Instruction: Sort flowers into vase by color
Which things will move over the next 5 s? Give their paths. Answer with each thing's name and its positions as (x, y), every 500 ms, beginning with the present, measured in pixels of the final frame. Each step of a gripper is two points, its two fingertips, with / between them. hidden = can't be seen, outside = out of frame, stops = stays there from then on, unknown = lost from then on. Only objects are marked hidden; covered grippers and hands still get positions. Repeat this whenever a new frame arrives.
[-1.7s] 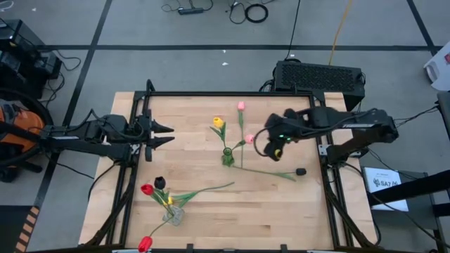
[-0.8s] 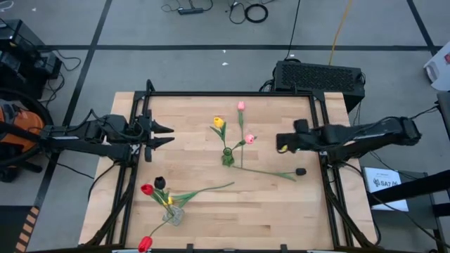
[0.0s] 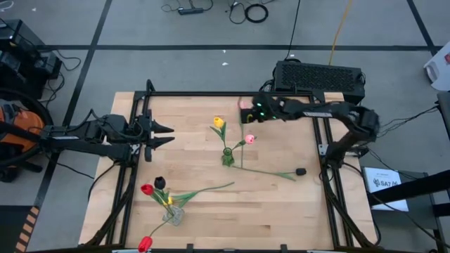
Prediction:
pink tulip: (241, 131) (242, 131) (246, 128) (257, 120) (279, 111) (253, 136) (222, 148) (221, 139) (217, 137) (218, 138) (221, 138)
robot's right gripper: (244, 117)/(250, 117) (238, 116)/(243, 115) (241, 128)/(244, 127) (250, 107)/(250, 107) (283, 96)/(283, 96) (247, 137)/(247, 136) (217, 141)/(218, 141) (215, 127)/(215, 126) (210, 124)/(210, 124) (215, 127)/(216, 127) (218, 129)/(218, 128)

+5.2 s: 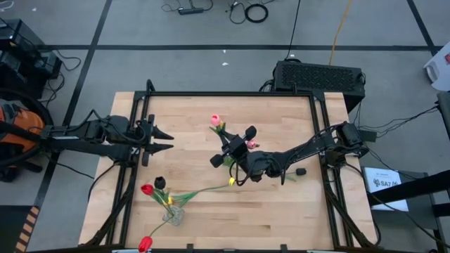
robot's left gripper: (174, 139)/(173, 146) (174, 139)/(173, 146) (174, 139)/(173, 147) (174, 139)/(173, 147) (172, 143)/(171, 151) (168, 147)/(168, 154) (158, 161)/(158, 167) (159, 167)/(160, 172) (175, 169)/(176, 174) (190, 174)/(191, 180) (196, 183)/(196, 189)
robot's right gripper: (218, 129)/(218, 128) (219, 129)/(224, 124) (217, 133)/(223, 128) (234, 124)/(240, 120) (256, 151)/(260, 149) (264, 170)/(264, 170) (265, 184)/(265, 184) stops

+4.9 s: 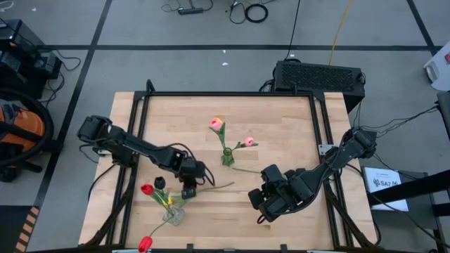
yellow tulip: (198, 193) (198, 193) (197, 192) (195, 184) (193, 158) (195, 153) (196, 147) stops
robot's left gripper: (195, 182)/(195, 188) (197, 189)/(197, 195) (198, 188)/(198, 194) (194, 182)/(194, 183) (187, 160)/(187, 160) (191, 144)/(191, 144) (197, 141)/(195, 141) (199, 138)/(194, 140) (188, 137)/(186, 142) (176, 133)/(177, 137) (182, 131)/(186, 132)
robot's right gripper: (264, 186)/(264, 186) (263, 185)/(263, 185) (258, 184)/(258, 184) (258, 184)/(258, 184) (257, 180)/(257, 180) (256, 177)/(256, 177) (255, 175)/(255, 175) (255, 175)/(255, 175) (256, 174)/(256, 174) (269, 167)/(269, 167) (272, 162)/(272, 162)

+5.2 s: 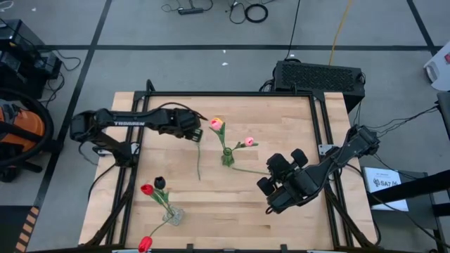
yellow tulip: (198, 145) (198, 145) (197, 145) (194, 145) (184, 140) (177, 118) (184, 113) (207, 130) (226, 141) (229, 140) (231, 144)
robot's left gripper: (184, 131)/(189, 133) (188, 139)/(196, 140) (192, 143)/(200, 144) (192, 141)/(193, 142) (187, 137)/(187, 137) (180, 116)/(180, 116) (183, 106)/(183, 106) (210, 131)/(210, 131) (229, 138)/(229, 138) (232, 136)/(232, 136) (237, 142)/(238, 144)
robot's right gripper: (272, 162)/(272, 162) (272, 163)/(272, 163) (273, 164)/(273, 164) (272, 164)/(272, 164) (275, 170)/(275, 170) (280, 187)/(280, 187) (276, 196)/(276, 196) (283, 189)/(283, 189) (287, 185)/(287, 185) stops

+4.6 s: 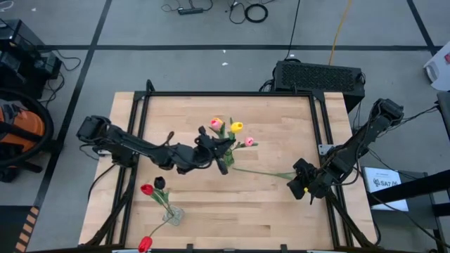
yellow tulip: (231, 141) (231, 144) (231, 148) (228, 154) (231, 159) stops
black tulip: (272, 173) (272, 173) (272, 173) (272, 173) (271, 173) (272, 160) (292, 138) (296, 134) (296, 134) (294, 134) (291, 134)
robot's left gripper: (234, 138)/(234, 138) (237, 141)/(238, 143) (234, 139)/(239, 147) (227, 147)/(231, 156) (211, 156)/(212, 165) (196, 151)/(198, 157) stops
robot's right gripper: (287, 185)/(287, 185) (287, 185)/(287, 185) (287, 185)/(287, 185) (287, 186)/(287, 186) (295, 186)/(295, 186) (295, 159)/(295, 159) (291, 148)/(291, 148) (299, 134)/(301, 133) (295, 128)/(300, 127) (293, 134)/(296, 133) (287, 131)/(287, 131)

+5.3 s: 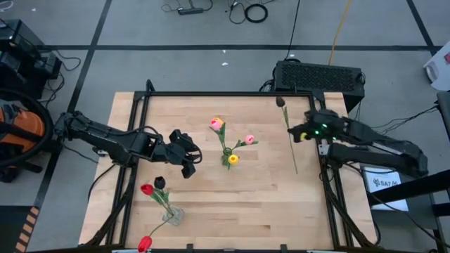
black tulip: (288, 133) (288, 131) (244, 162) (198, 183) (180, 200) (179, 197) (179, 195) (171, 195) (168, 200) (166, 204) (168, 208)
robot's left gripper: (198, 149)/(200, 155) (198, 148)/(201, 154) (199, 149)/(201, 154) (190, 153)/(190, 159) (174, 155)/(172, 162) (177, 151)/(177, 152) (175, 148)/(175, 148) (170, 150)/(169, 150) stops
robot's right gripper: (287, 130)/(287, 130) (285, 130)/(285, 130) (245, 162)/(245, 162) (201, 184)/(201, 184) (182, 199)/(182, 199) (181, 198)/(181, 198) (180, 194)/(180, 194) (172, 193)/(172, 193) (167, 195)/(167, 195) (166, 200)/(166, 200) (167, 203)/(167, 203)

